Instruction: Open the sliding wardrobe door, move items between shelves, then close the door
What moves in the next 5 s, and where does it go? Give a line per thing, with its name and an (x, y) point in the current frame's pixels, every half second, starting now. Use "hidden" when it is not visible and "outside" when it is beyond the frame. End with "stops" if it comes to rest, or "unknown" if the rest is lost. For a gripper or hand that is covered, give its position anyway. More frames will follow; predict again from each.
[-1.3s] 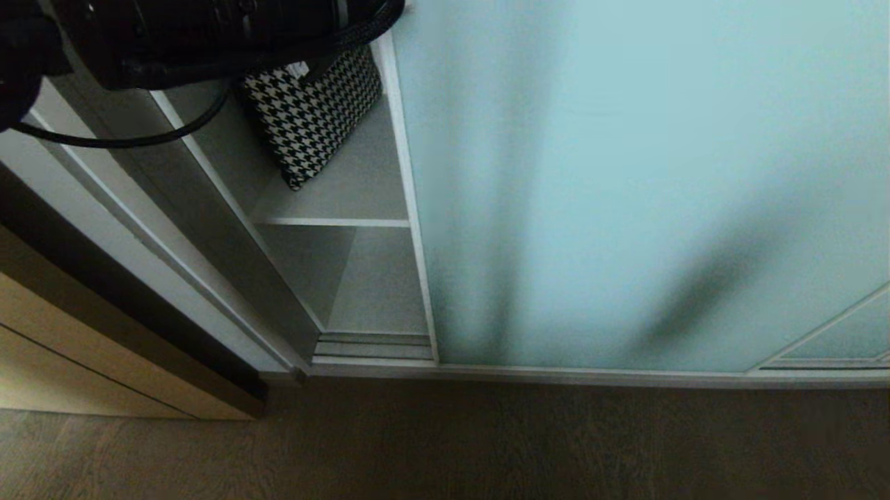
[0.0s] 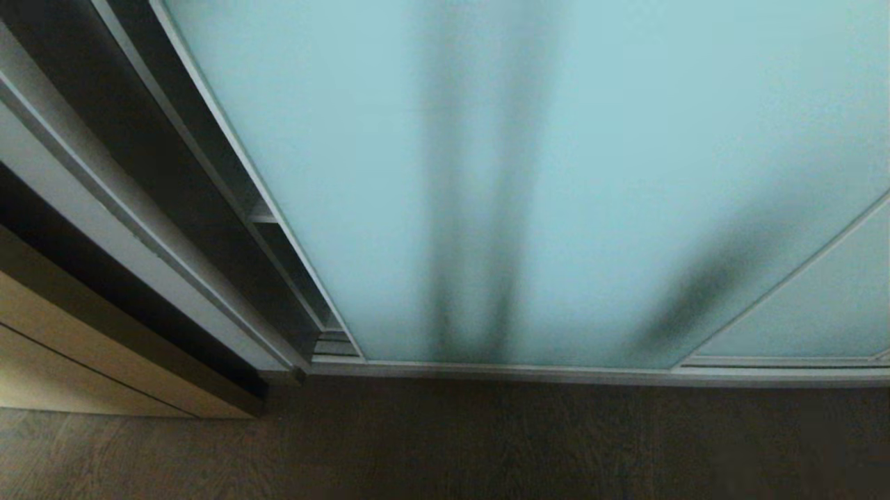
frosted glass sliding wardrobe door: (545, 160) (517, 156) (496, 153) (483, 152) stops

